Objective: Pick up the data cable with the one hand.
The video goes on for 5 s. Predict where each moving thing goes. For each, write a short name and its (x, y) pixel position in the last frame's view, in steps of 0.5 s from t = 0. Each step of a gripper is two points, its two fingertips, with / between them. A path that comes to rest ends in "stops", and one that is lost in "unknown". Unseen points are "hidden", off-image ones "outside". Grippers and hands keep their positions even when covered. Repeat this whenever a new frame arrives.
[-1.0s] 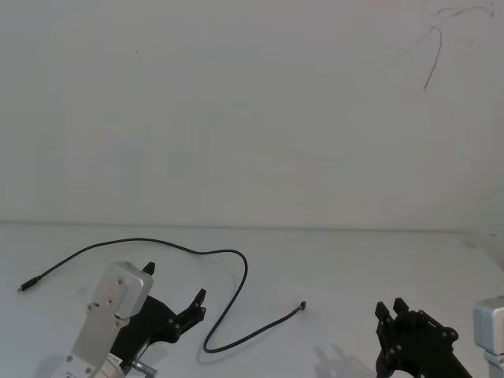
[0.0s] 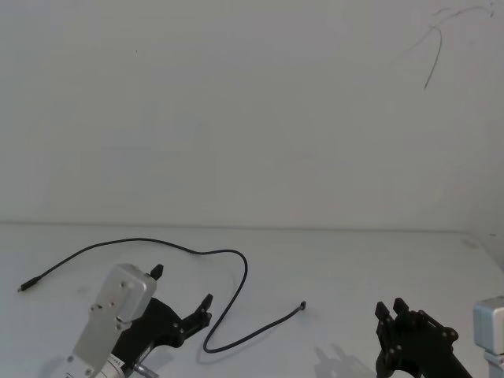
black data cable: (206, 253) (206, 253) (206, 253) (206, 253) (206, 253) (206, 253) (206, 252) (206, 252) (211, 259) (210, 274) (212, 285)
left gripper: (161, 265)/(210, 295) (194, 281)/(238, 320) (234, 304)/(273, 352) (262, 316)/(297, 366) (263, 311)/(298, 359) (263, 311)/(293, 352) (266, 316)/(284, 340) (270, 322)/(275, 329) (271, 319)/(275, 327) (238, 335)/(240, 345) (228, 359)/(230, 363)

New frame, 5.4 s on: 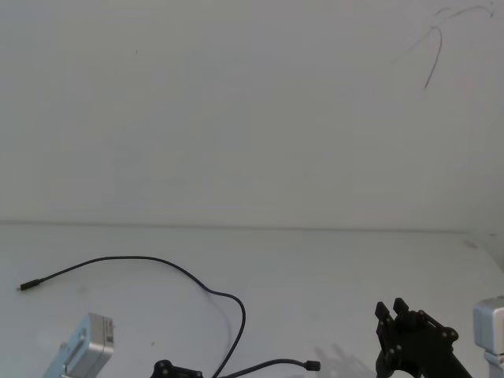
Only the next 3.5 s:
black electric screwdriver: (390, 356) (387, 354) (384, 349) (380, 345) (376, 341) (370, 337) (368, 332) (369, 329)
right gripper: (380, 302)/(398, 298) (380, 302)/(397, 298) (378, 299)/(395, 296) (377, 296)/(393, 295) (375, 293)/(390, 293) (369, 290)/(385, 290) (368, 285)/(383, 286) (371, 280)/(385, 281)

